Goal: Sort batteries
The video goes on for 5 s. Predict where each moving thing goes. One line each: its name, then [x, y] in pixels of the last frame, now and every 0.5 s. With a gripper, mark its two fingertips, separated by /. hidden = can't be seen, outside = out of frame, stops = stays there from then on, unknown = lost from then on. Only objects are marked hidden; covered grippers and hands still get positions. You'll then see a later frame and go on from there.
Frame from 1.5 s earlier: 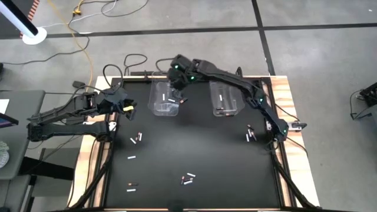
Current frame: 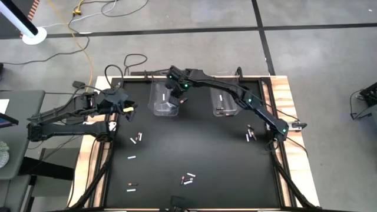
robot's left gripper: [135, 102]/[138, 105] [135, 102]/[138, 105] [134, 105]/[136, 108] [151, 105]/[153, 109] [179, 93]/[180, 98] [186, 90]/[188, 98] [189, 91]/[190, 98] [191, 92]/[191, 98] [190, 95]/[189, 101] [183, 98]/[183, 104] [180, 101]/[179, 107]
robot's right gripper: [170, 96]/[171, 93] [178, 94]/[180, 91] [184, 109]/[186, 106] [200, 119]/[203, 116] [208, 120]/[210, 117] [208, 122]/[211, 119] [208, 123]/[211, 120] [207, 122]/[211, 119] [206, 120]/[209, 118] stops

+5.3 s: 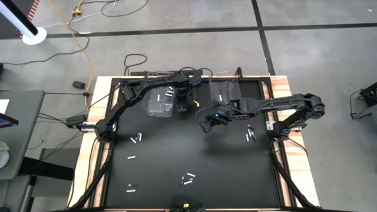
clear plastic bin with black batteries: [226, 94] [226, 94] [226, 94] [226, 94] [226, 94] [226, 94] [226, 94] [226, 94] [225, 94] [218, 96] [209, 98]
robot's left gripper: [180, 102]/[180, 105] [180, 101]/[180, 103] [180, 101]/[180, 102] [181, 96]/[181, 97] [179, 84]/[179, 85] [197, 81]/[197, 83] [197, 82]/[197, 84] [196, 83]/[197, 85] [195, 84]/[195, 86] [193, 85]/[193, 87] [196, 88]/[196, 90]
robot's right gripper: [202, 121]/[205, 119] [202, 122]/[206, 120] [203, 122]/[206, 120] [203, 122]/[206, 119] [202, 121]/[205, 119] [204, 119]/[207, 117] [220, 101]/[224, 100] [236, 93]/[241, 92] [238, 97]/[242, 97] [226, 102]/[226, 102] [215, 105]/[215, 105]

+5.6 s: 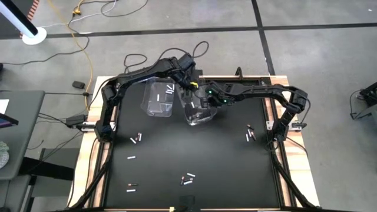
black and copper battery: hidden hidden hidden hidden [193, 114] [193, 116] [193, 119] [192, 119] [194, 117] [193, 112] [190, 105]
robot's left gripper: [195, 89]/[195, 91] [192, 97]/[192, 99] [194, 98]/[194, 100] [192, 97]/[192, 101] [179, 79]/[180, 83] [157, 93]/[160, 96] [152, 100]/[155, 102] [135, 95]/[138, 96] [145, 100]/[146, 100] [150, 101]/[150, 101] [150, 92]/[150, 92]
robot's right gripper: [208, 105]/[209, 104] [206, 104]/[212, 103] [212, 94]/[218, 93] [217, 97]/[224, 96] [231, 112]/[238, 109] [224, 126]/[225, 126] [207, 129]/[207, 129] [198, 124]/[198, 124] [195, 123]/[196, 123] [195, 112]/[195, 112] [195, 115]/[195, 115]

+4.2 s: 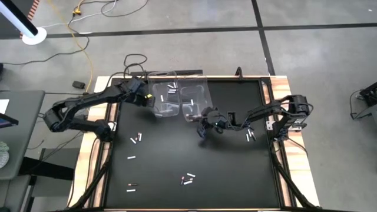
black and copper battery: [195, 117] [192, 109] [189, 102] [187, 96] [187, 94] stops
robot's left gripper: [150, 102]/[150, 102] [148, 98]/[148, 98] [150, 88]/[151, 88] [150, 84]/[150, 84] [149, 85]/[149, 85] [155, 83]/[155, 83] [147, 81]/[147, 81] [154, 101]/[154, 101] [156, 120]/[156, 120] [155, 125]/[155, 125] [161, 125]/[161, 125]
robot's right gripper: [195, 119]/[195, 119] [195, 112]/[195, 112] [197, 118]/[197, 117] [200, 116]/[200, 116] [203, 115]/[203, 115] [204, 116]/[204, 116] [215, 116]/[216, 116] [221, 113]/[221, 113] [217, 119]/[217, 119] [238, 123]/[239, 122] [250, 122]/[251, 121]

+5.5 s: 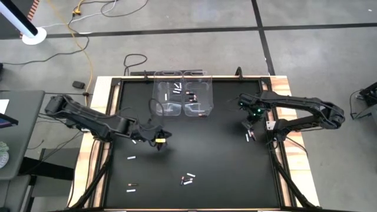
robot's left gripper: [172, 135]/[172, 135] [173, 135]/[173, 135] [173, 135]/[173, 135] [173, 136]/[173, 136] [172, 136]/[172, 136] [171, 134]/[171, 134] [170, 128]/[170, 128] [164, 117]/[164, 117] [155, 115]/[155, 115] stops
robot's right gripper: [251, 123]/[254, 120] [249, 127]/[254, 123] [250, 129]/[254, 126] [250, 130]/[252, 128] [248, 127]/[248, 127] [246, 124]/[246, 123] [243, 118]/[243, 117] [215, 106]/[216, 105] [193, 97]/[194, 96] [196, 103]/[196, 102] [194, 103]/[197, 100]

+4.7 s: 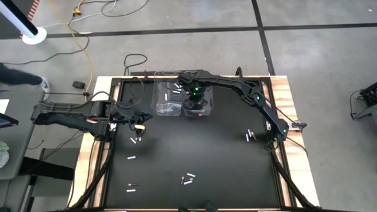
robot's right gripper: [195, 102]/[196, 101] [195, 104]/[198, 100] [195, 94]/[199, 91] [214, 91]/[217, 88] [240, 116]/[245, 114] [252, 136]/[256, 134] [254, 137]/[258, 134] [253, 140]/[256, 136] [253, 140]/[255, 138] [255, 139]/[256, 138] [243, 128]/[245, 127]

